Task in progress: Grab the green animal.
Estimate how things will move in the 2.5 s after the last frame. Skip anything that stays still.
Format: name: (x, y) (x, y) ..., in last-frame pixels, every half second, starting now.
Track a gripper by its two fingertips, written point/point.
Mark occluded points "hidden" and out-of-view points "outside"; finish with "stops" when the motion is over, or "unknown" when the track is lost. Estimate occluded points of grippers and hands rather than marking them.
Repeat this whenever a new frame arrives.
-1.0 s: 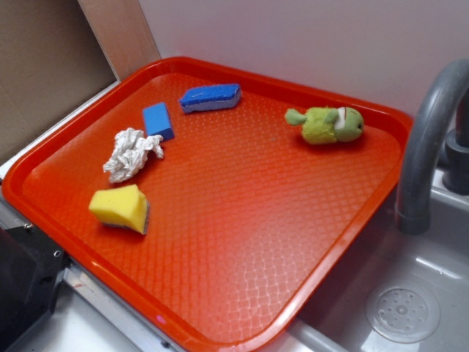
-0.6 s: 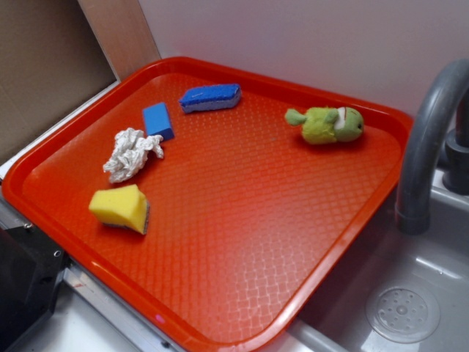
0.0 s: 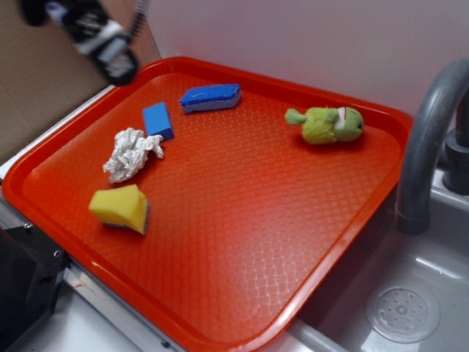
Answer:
robot's right gripper: (108, 45)/(131, 65) (236, 41)/(261, 70) (313, 61)/(339, 102) (330, 87)/(352, 131) (320, 102)/(342, 146) (325, 107)/(340, 137)

